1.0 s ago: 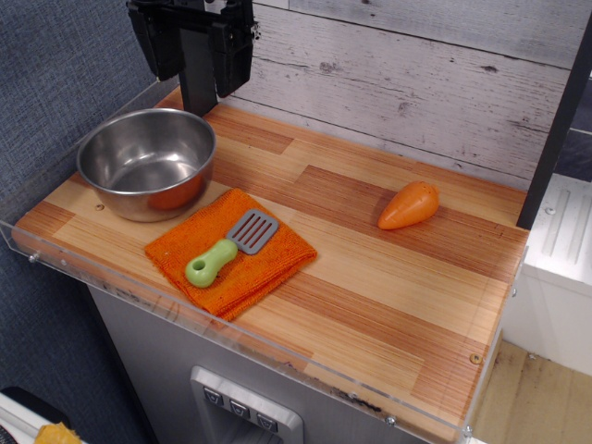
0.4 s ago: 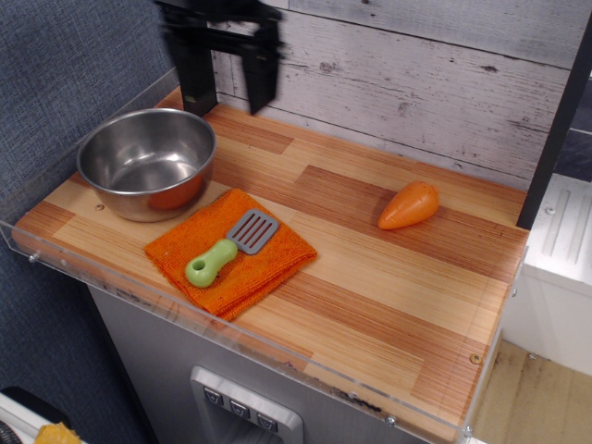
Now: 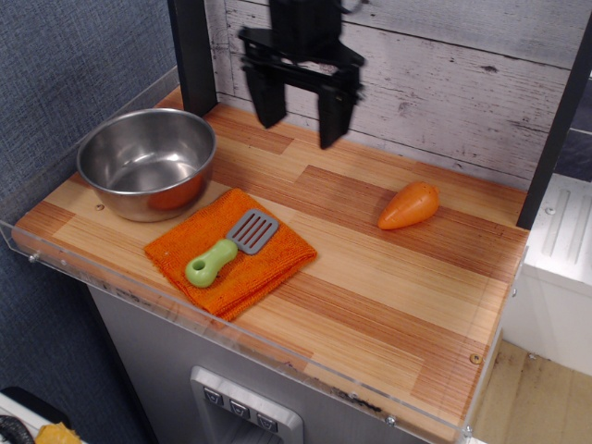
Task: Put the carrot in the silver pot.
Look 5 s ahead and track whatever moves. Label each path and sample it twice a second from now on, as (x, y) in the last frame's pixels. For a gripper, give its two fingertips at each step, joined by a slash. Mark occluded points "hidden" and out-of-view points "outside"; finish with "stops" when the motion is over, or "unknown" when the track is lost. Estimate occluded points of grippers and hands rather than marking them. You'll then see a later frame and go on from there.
orange toy carrot: (411, 205) (411, 205) (411, 205) (404, 204) (398, 203) (379, 133) (228, 49) (140, 105) (135, 148) (140, 161) (146, 177)
black robot gripper: (271, 124)/(328, 144) (323, 145)/(379, 172) (372, 167)/(424, 196) (373, 196)/(424, 225) (376, 208)/(413, 229) (359, 141)/(397, 156) (209, 65)/(252, 76) (126, 117)/(164, 129) (119, 157)/(155, 172) (119, 164)/(157, 179) (117, 167)/(160, 183)

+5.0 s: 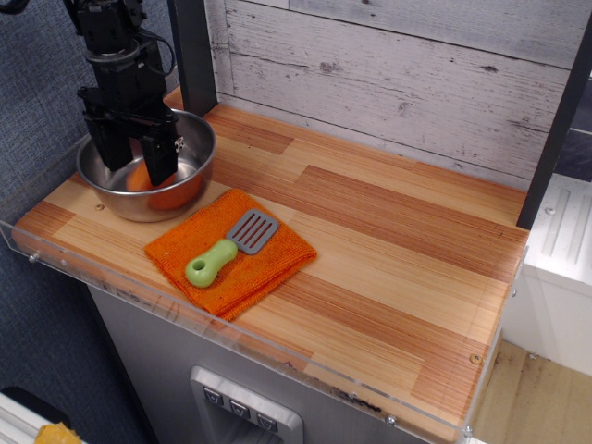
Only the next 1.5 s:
orange toy carrot: (146, 177) (133, 171) (126, 173) (122, 173)
black robot gripper: (117, 167)/(160, 183) (123, 136)/(174, 154) (176, 55)/(237, 75) (198, 64)/(262, 86)

